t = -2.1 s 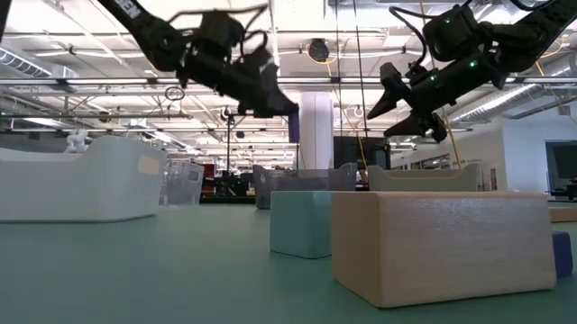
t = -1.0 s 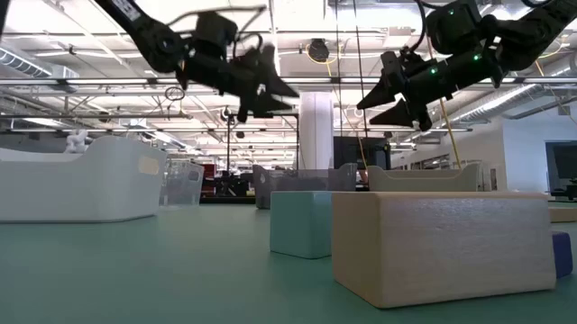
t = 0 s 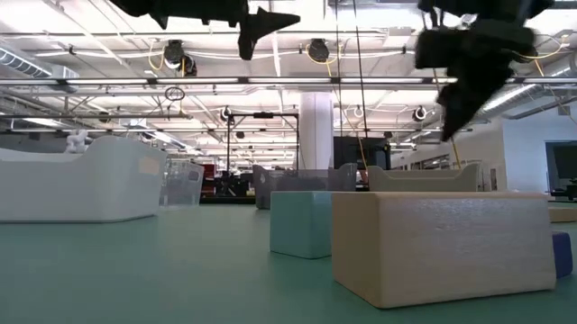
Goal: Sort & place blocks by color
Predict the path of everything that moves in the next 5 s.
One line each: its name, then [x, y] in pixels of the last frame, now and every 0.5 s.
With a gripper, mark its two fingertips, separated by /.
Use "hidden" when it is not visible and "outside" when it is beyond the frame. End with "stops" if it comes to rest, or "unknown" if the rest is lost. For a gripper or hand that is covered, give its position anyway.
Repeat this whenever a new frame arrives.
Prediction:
small wooden block: [559, 214] [559, 214] [559, 214] [558, 214] [445, 137] [353, 61] [319, 34] [290, 22] [290, 25] [290, 22] hidden
robot's left gripper: [298, 18]/outside [299, 14]/outside [299, 14]/outside [299, 14]/outside [298, 21]/outside [292, 34]/[298, 24] [295, 34]/[304, 31] [290, 40]/[300, 38] [292, 39]/[295, 38] [292, 39]/[295, 37] outside
robot's right gripper: [456, 129]/[446, 141] [545, 180]/[513, 185] [550, 216]/[515, 214] [535, 226]/[520, 224] [404, 139]/[404, 144] [350, 32]/[355, 42] [314, 18]/[319, 28] [286, 13]/[291, 22] [284, 19]/[291, 30] [304, 25]/[314, 38] [342, 39]/[352, 49]

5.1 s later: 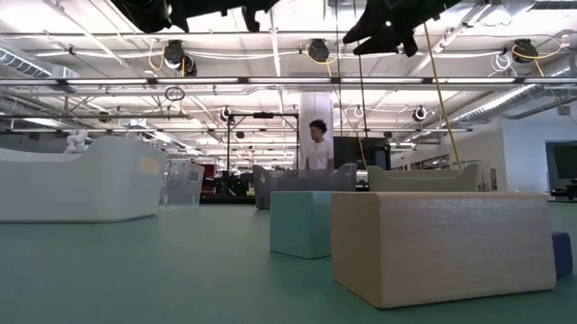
small wooden block: hidden hidden [129, 98] [94, 123] hidden hidden hidden hidden hidden hidden hidden
robot's left gripper: outside outside [193, 95]/[195, 90] [70, 136]/[73, 133] [50, 154]/[59, 146] [139, 85]/[152, 61] outside outside outside outside outside
robot's right gripper: [344, 42]/[354, 52] [346, 49]/[356, 58] [360, 75]/[371, 85] [355, 86]/[363, 102] [346, 99]/[349, 115] [324, 134]/[321, 146] [294, 177]/[294, 179] [298, 211]/[301, 211] [292, 141]/[294, 147] outside outside

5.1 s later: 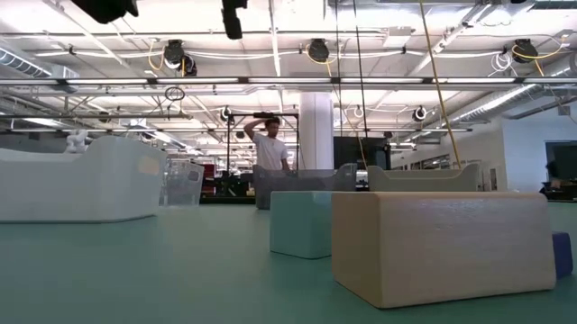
teal cube: hidden hidden hidden hidden hidden hidden hidden [279, 69] [215, 130] hidden hidden
robot's left gripper: outside outside outside outside outside outside outside [287, 77]/[289, 60] [220, 139]/[228, 129] [144, 166]/[155, 164] [142, 166]/[168, 162]
robot's right gripper: outside outside outside outside outside outside [327, 6]/[332, 29] [344, 58]/[353, 74] [365, 93]/[379, 106] [351, 119]/[366, 134] [336, 143]/[347, 156]

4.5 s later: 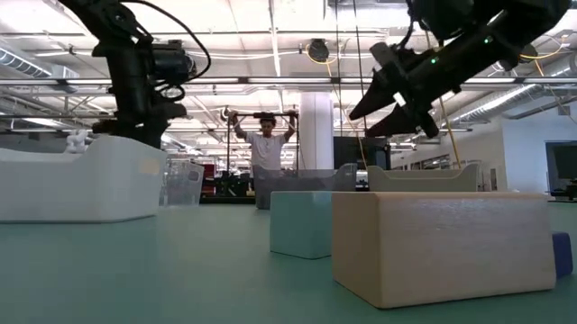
robot's left gripper: [144, 166]/[155, 164] [142, 166]/[168, 162] [194, 147]/[213, 128] [227, 121]/[241, 98] [235, 108]/[249, 81] [238, 106]/[252, 78] [262, 72]/[270, 42] [277, 20]/outside [277, 24]/outside stops
robot's right gripper: [351, 119]/[366, 134] [336, 143]/[347, 156] [317, 167]/[322, 175] [330, 225]/[329, 220] [314, 232]/[316, 229] [317, 193]/[319, 192] [323, 19]/[326, 26] outside/[338, 1] [352, 50]/[358, 47] [393, 126]/[401, 123] [415, 164]/[427, 165]

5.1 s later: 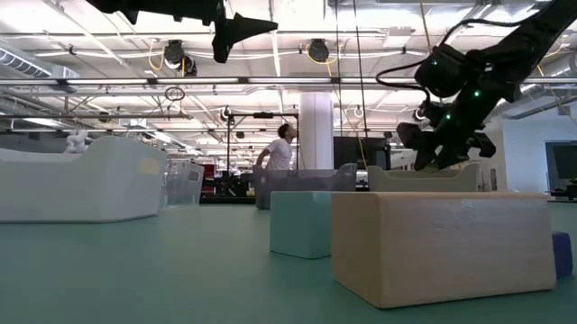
robot's left gripper: [277, 25]/outside [276, 27]/outside [267, 41]/[270, 3] [261, 25]/outside outside outside outside outside stops
robot's right gripper: [418, 167]/[430, 168] [406, 162]/[427, 166] [384, 103]/[394, 122] [416, 113]/[417, 141] outside outside outside outside [497, 44]/[503, 97] [472, 33]/[467, 65] outside

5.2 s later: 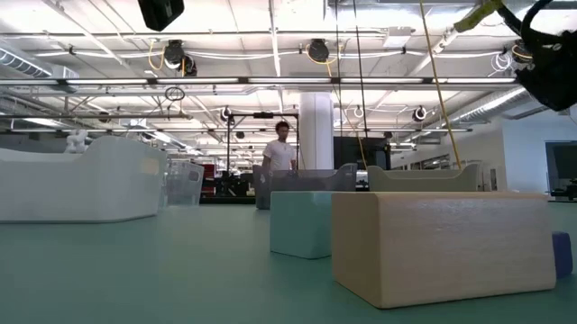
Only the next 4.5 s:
long wooden block: hidden hidden hidden [448, 123] [410, 104] [345, 73] [281, 41] [285, 40] hidden [281, 2]
robot's left gripper: outside outside outside outside [269, 21]/outside [267, 41]/[284, 28] [273, 55]/[285, 47] [284, 52]/[288, 47] outside outside
robot's right gripper: outside outside outside [560, 171]/[568, 176] [299, 32]/[307, 48] [292, 14]/[299, 27] [292, 11]/[299, 22] [303, 13]/[316, 34] [360, 28]/[371, 47] [383, 86]/[398, 101]

